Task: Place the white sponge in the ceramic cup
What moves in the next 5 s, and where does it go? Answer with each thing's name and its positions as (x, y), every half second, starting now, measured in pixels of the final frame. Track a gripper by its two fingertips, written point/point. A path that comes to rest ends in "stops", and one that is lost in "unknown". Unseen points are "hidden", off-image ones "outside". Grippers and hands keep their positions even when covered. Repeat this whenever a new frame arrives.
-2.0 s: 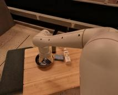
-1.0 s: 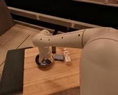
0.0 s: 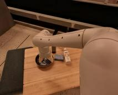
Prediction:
robot's right gripper: (41, 62)/(52, 61) (40, 52)/(51, 51) (41, 47)/(52, 45) (41, 47)/(51, 45) (42, 50)/(51, 44) (45, 52)/(52, 44) (45, 52)/(52, 44) (53, 52)/(60, 44) (54, 51)/(61, 44) (54, 55)/(59, 47) (55, 56)/(60, 48)

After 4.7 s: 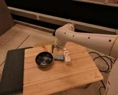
blue-grey sponge: (59, 58) (59, 58) (59, 58) (59, 58) (59, 58) (59, 58) (59, 58) (59, 58) (60, 58) (60, 57) (61, 53)
robot's right gripper: (54, 56)/(59, 48) (56, 56)/(61, 49) (55, 59)/(59, 51) (57, 57)/(61, 50) (58, 58)/(61, 51) (60, 59)/(61, 51) (57, 59)/(58, 52) (56, 61)/(56, 54) (57, 59)/(57, 57) (57, 55)/(57, 55) (59, 50)/(59, 49)

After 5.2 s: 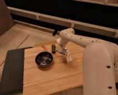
blue-grey sponge: (62, 51) (61, 51) (61, 48) (62, 45) (62, 42) (62, 40) (60, 34) (57, 34) (57, 35) (57, 37) (58, 37)
robot's right gripper: (58, 50)/(59, 49) (59, 49)/(59, 48) (59, 44)/(59, 44) (59, 43)/(60, 43) (60, 40)/(60, 40) (60, 38)/(60, 37) (56, 32)/(56, 32) (55, 33)/(55, 33) (55, 35)/(55, 34) (55, 36)/(56, 35) (56, 37)/(56, 36)

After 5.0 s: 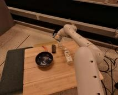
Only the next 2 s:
robot's right gripper: (56, 37)/(56, 36) (56, 37)/(56, 37) (56, 38)/(57, 37) (56, 41)/(59, 36) (55, 42)/(60, 35)

